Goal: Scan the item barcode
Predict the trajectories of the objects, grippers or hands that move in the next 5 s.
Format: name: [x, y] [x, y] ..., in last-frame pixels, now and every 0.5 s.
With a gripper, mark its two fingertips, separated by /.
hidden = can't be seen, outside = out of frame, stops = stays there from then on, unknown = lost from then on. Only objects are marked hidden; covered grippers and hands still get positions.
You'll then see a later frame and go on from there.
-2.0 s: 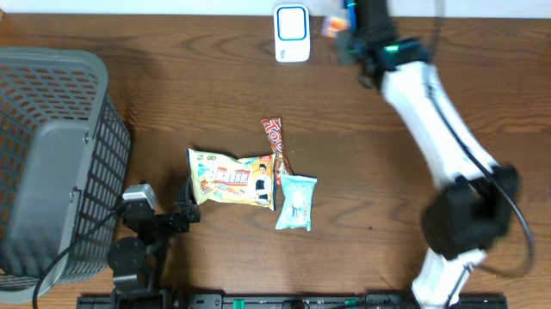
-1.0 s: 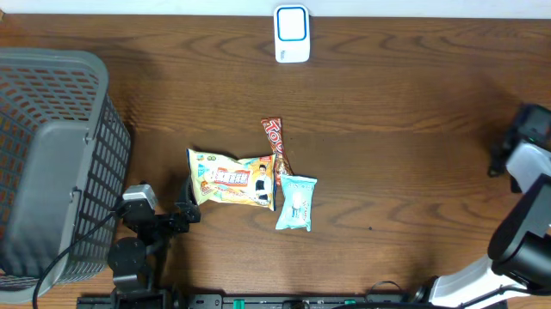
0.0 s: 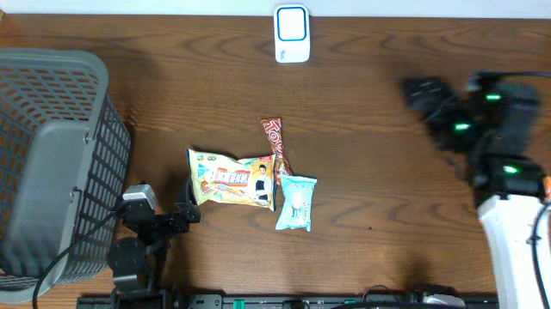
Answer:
light teal packet: [296, 203] [296, 203] [298, 205] [304, 209] [305, 212] [297, 216] [290, 220] [281, 213] [280, 196] [311, 175] [312, 197]
robot's right gripper: [407, 81]/[426, 109] [261, 189]/[299, 180] [282, 194]/[317, 184] [307, 217]/[340, 196] [293, 209]/[318, 191] [302, 210]/[316, 202] [304, 216]/[305, 216] [276, 209]/[276, 209] [277, 205]/[277, 205] [316, 168]/[316, 168] [301, 202]/[316, 189]

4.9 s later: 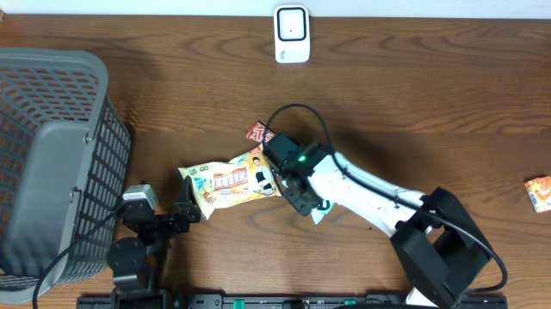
light teal packet: [312, 197] [313, 197] [314, 197] [314, 197] hidden [293, 213] [288, 217] [283, 214] [280, 197] [294, 136] hidden
robot's right gripper: [304, 202]/[319, 189] [293, 178]/[293, 178] [292, 180]/[299, 175] [305, 205]/[327, 188] [327, 196]/[336, 189] [302, 216]/[302, 216] [287, 234]/[287, 234] [283, 226]/[283, 226] [284, 221]/[283, 221] [290, 146]/[291, 146] [314, 71]/[314, 70]

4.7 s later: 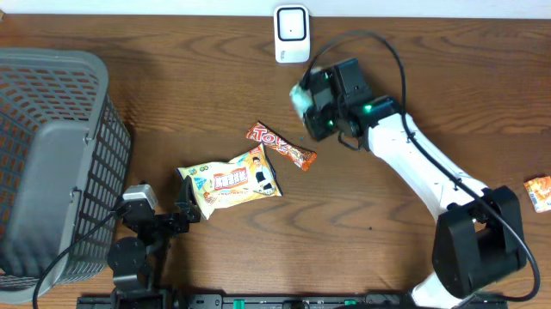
light teal packet: [305, 101] hidden hidden [475, 45] [487, 95] hidden hidden [495, 116] stops
red candy bar: [281, 146] [281, 146] [281, 146] [281, 146] [281, 146] [281, 146] [281, 146] [281, 146] [289, 148] [305, 149] [315, 141]
robot's right gripper: [309, 115]/[309, 115] [312, 41]/[313, 41] [326, 33]/[326, 33] [448, 64]/[448, 64] [497, 114]/[504, 118] [490, 102]/[522, 123] [371, 64]/[414, 78] [275, 148]/[297, 129] [288, 140]/[289, 138] [298, 147]/[298, 147] [314, 140]/[314, 140]

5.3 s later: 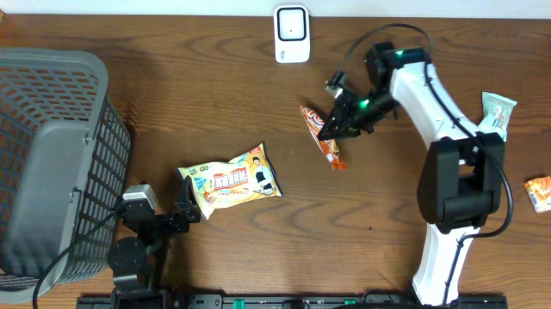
red candy bar: [323, 137] [305, 169] [305, 169] [305, 169] [305, 169] [310, 168] [316, 170] [322, 176] [328, 182] [305, 210] [286, 232]
robot's right gripper: [320, 138]/[320, 138] [316, 152]/[324, 149] [301, 151]/[301, 151] [315, 160]/[315, 160] [296, 153]/[296, 153] [305, 163]/[305, 163] [306, 154]/[317, 148] [310, 172]/[323, 164] [329, 185]/[329, 185] [288, 213]/[288, 213] [271, 230]/[276, 213]

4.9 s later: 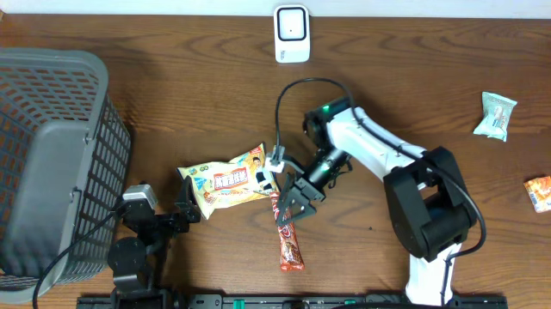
red candy bar: [286, 232] [286, 232] [286, 232] [287, 234] [287, 227] [278, 214] [269, 201] [266, 196] [267, 198] [280, 159] [295, 96]
robot's right gripper: [277, 226]/[279, 210] [274, 239]/[306, 217] [259, 257]/[294, 235] [287, 240]/[287, 240] [284, 233]/[284, 233] [275, 213]/[275, 213] [265, 207]/[265, 207] [265, 207]/[265, 207] [266, 208]/[266, 208] [282, 172]/[282, 172] [299, 98]/[299, 98]

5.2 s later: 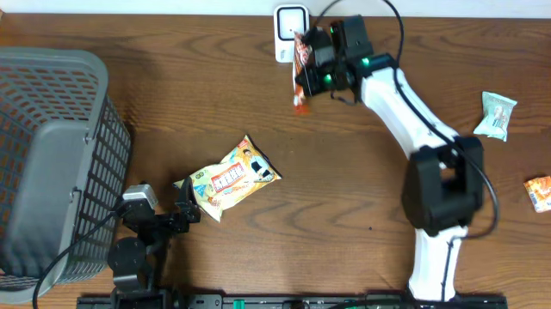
light teal packet: [495, 116] [495, 116] [495, 116] [499, 117] [512, 122] [527, 129] [542, 137] [548, 140] stops
red candy bar: [300, 72] [294, 52] [343, 61] [427, 89] [495, 116] [507, 124] [518, 132] stops
robot's right gripper: [297, 76]/[297, 76] [289, 52]/[289, 52] [316, 73]/[316, 73] [430, 98]/[430, 98] [509, 128]/[533, 134] [448, 49]/[480, 68] [311, 80]/[344, 84] [258, 125]/[295, 114] [256, 156]/[294, 163] [216, 178]/[253, 187] [232, 193]/[239, 195]

